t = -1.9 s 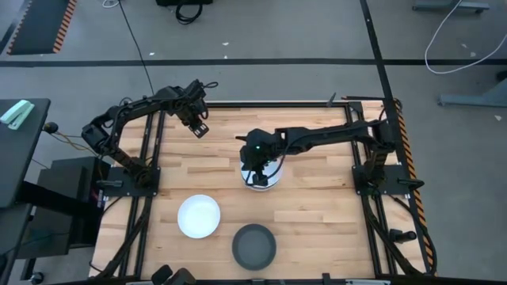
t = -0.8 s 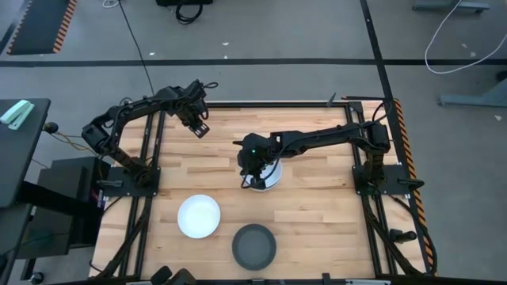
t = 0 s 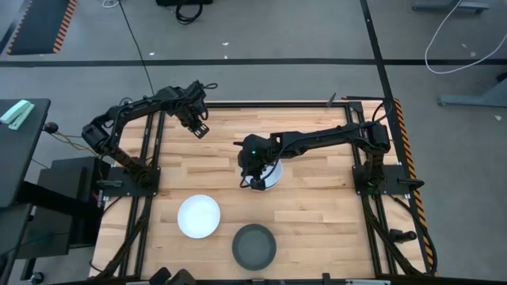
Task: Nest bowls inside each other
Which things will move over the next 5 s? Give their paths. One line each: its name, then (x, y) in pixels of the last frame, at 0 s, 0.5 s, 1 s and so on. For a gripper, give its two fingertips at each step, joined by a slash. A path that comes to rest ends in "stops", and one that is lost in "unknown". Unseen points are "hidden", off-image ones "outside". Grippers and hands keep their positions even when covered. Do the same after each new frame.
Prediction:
robot's left gripper: (196, 127)/(197, 129) (196, 128)/(197, 129) (190, 136)/(191, 138) (195, 163)/(196, 164) (195, 181)/(195, 183) (181, 184)/(182, 185) (189, 188)/(190, 190) (192, 189)/(194, 193) (191, 190)/(193, 194) (190, 192)/(193, 196) (187, 196)/(190, 200)
robot's right gripper: (242, 176)/(242, 176) (244, 178)/(244, 178) (250, 166)/(250, 166) (278, 162)/(278, 161) (297, 173)/(297, 172) (306, 182)/(306, 181) stops

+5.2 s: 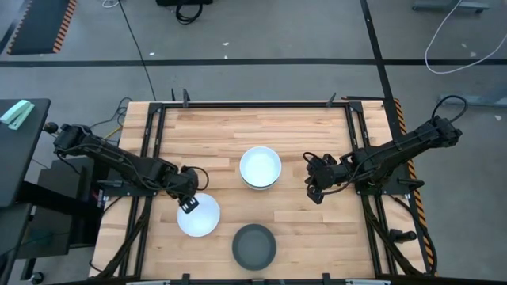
white bowl: (198, 215) (198, 215) (199, 210) (216, 192) (238, 164) (255, 160) (261, 158) (259, 163) (257, 169) stops
robot's left gripper: (189, 197)/(191, 201) (187, 199)/(190, 203) (191, 196)/(191, 197) (209, 181)/(209, 182) (229, 147)/(229, 147) (245, 145)/(245, 145) (252, 144)/(252, 144) (250, 149)/(250, 149) (248, 153)/(249, 155) (250, 150)/(253, 154) (239, 156)/(241, 161)

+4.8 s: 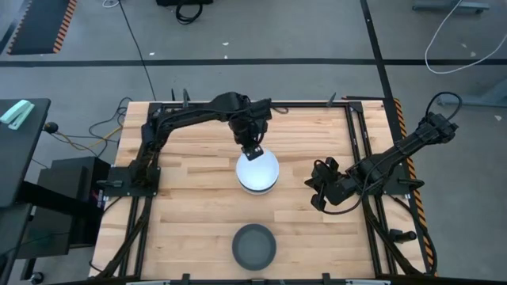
dark gray bowl: (254, 247) (254, 247) (254, 247) (254, 247) (254, 247) (254, 247) (254, 247) (257, 247) (261, 243) (265, 241) (269, 243)
robot's left gripper: (249, 150)/(252, 155) (232, 169)/(234, 175) (197, 174)/(199, 180) (189, 180)/(192, 185) (185, 177)/(187, 182) (186, 175)/(188, 178) stops
robot's right gripper: (305, 183)/(306, 183) (301, 191)/(302, 190) (295, 201)/(295, 200) (286, 216)/(286, 215) (283, 219)/(284, 215) (279, 230)/(281, 226) (271, 241)/(271, 236) (272, 234)/(273, 230) (274, 229)/(275, 224) stops

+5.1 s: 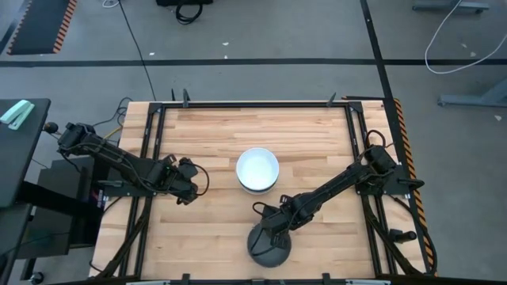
dark gray bowl: (269, 244) (273, 245) (269, 230) (260, 184) (255, 163) (256, 164) (257, 166) stops
robot's left gripper: (189, 177)/(190, 179) (189, 176)/(191, 179) (190, 176)/(191, 179) (191, 170)/(192, 172) (190, 163)/(191, 164) (189, 158)/(190, 159) stops
robot's right gripper: (276, 227)/(277, 225) (275, 223)/(275, 223) (270, 206)/(270, 206) (266, 163)/(266, 163) (264, 145)/(264, 145) (264, 148)/(264, 148) (265, 151)/(265, 151) (267, 154)/(267, 154) (267, 155)/(269, 152) (266, 151)/(268, 147) (268, 161)/(268, 161)

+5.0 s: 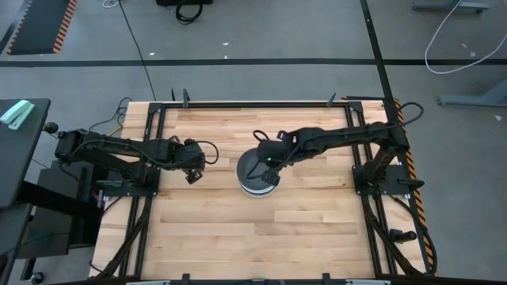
robot's left gripper: (191, 158)/(191, 158) (195, 154)/(196, 155) (199, 152)/(200, 153) (200, 152)/(200, 153) (216, 149)/(216, 149) (236, 155)/(237, 155) (240, 165)/(240, 165) (241, 167)/(241, 168) (243, 163)/(243, 165) stops
robot's right gripper: (268, 161)/(268, 161) (273, 161)/(273, 160) (273, 166)/(273, 166) (271, 173)/(271, 173) (259, 163)/(259, 163) (270, 165)/(270, 165) (273, 166)/(273, 166) (274, 166)/(274, 166) (275, 167)/(275, 167) stops

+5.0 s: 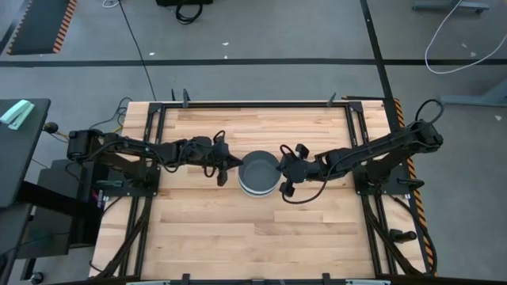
robot's left gripper: (244, 162)/(244, 163) (243, 163)/(243, 164) (245, 161)/(245, 162) (233, 151)/(233, 151) (221, 153)/(221, 154) (220, 160)/(220, 162) (218, 178)/(217, 179) (213, 177)/(213, 178) (195, 169)/(194, 171) (185, 161)/(184, 163) (179, 143)/(179, 144)
robot's right gripper: (277, 168)/(277, 168) (277, 170)/(277, 170) (274, 168)/(274, 168) (290, 174)/(290, 173) (308, 195)/(308, 194) (316, 215)/(315, 214) (358, 248)/(357, 247) (378, 231)/(377, 230) (379, 228)/(378, 227) (380, 214)/(379, 214) (381, 209)/(380, 209)

